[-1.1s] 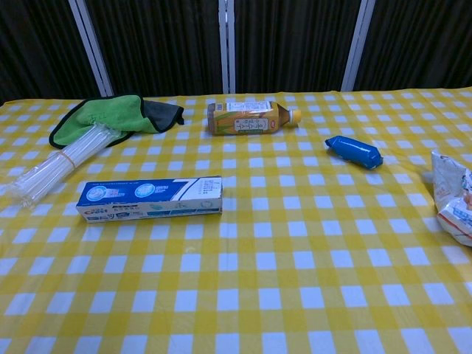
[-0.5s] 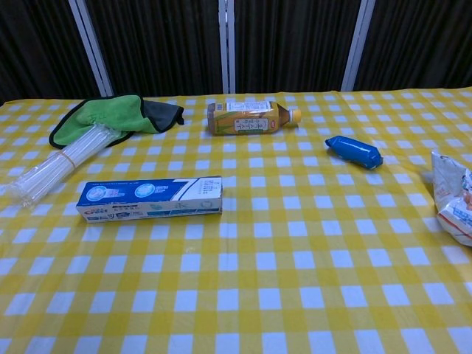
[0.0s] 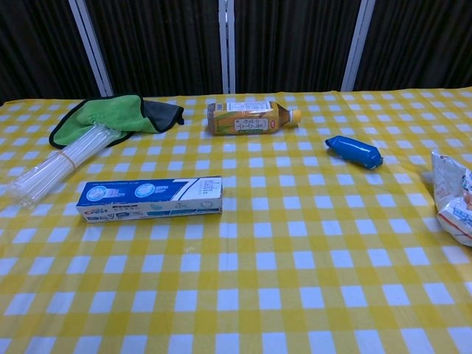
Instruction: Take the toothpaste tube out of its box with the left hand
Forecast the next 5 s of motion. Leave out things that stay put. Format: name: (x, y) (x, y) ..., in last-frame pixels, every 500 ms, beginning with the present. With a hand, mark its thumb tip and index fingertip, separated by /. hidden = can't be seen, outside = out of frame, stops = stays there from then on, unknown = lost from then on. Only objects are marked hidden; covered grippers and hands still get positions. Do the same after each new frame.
blue and white toothpaste box: (150, 199) (150, 199) (150, 199) (150, 195) (140, 168) (113, 115) (94, 54) (101, 30) (105, 21) (106, 11) (108, 28)
toothpaste tube with white cap: hidden hidden hidden hidden hidden hidden hidden hidden (148, 80) (177, 133) (175, 144)
left robot hand: outside (39, 186)/(67, 130) (96, 220)/(132, 168) (115, 218)/(140, 177) (110, 184)/(130, 148) (78, 126)/(105, 91) (45, 50)/(84, 21) (38, 13)/(80, 0) outside outside outside

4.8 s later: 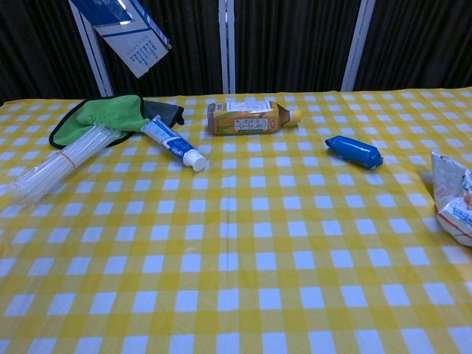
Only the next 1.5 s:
blue and white toothpaste box: (108, 4) (107, 63) (140, 164) (150, 209)
left robot hand: outside (56, 52)/(101, 21) (86, 167)/(134, 117) (44, 192)/(94, 97)

